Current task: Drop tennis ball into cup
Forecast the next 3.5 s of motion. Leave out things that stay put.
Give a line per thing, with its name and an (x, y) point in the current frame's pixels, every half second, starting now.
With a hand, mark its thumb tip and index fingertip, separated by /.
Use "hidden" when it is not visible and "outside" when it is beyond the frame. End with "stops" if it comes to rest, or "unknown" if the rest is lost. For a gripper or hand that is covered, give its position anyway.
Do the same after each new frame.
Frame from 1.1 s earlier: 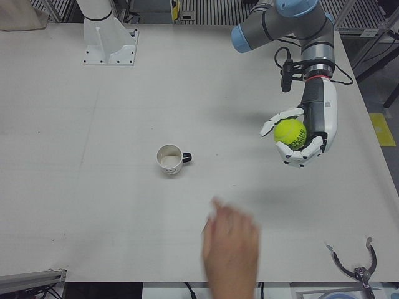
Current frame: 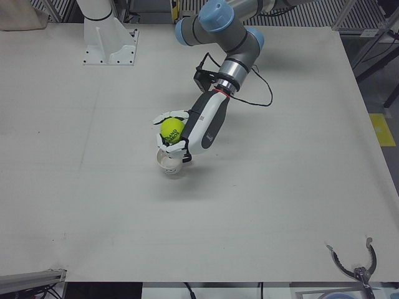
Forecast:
yellow tennis ball: (173, 130) (169, 129) (165, 128) (164, 135) (166, 152) (169, 158) (170, 160) (171, 161)
five-fingered robot hand: (154, 123)/(158, 135) (151, 122)/(155, 133) (148, 120)/(151, 132) (146, 117)/(146, 137) (144, 112)/(140, 152) (178, 119)/(184, 163) (222, 131)/(242, 173) (248, 138)/(277, 179)

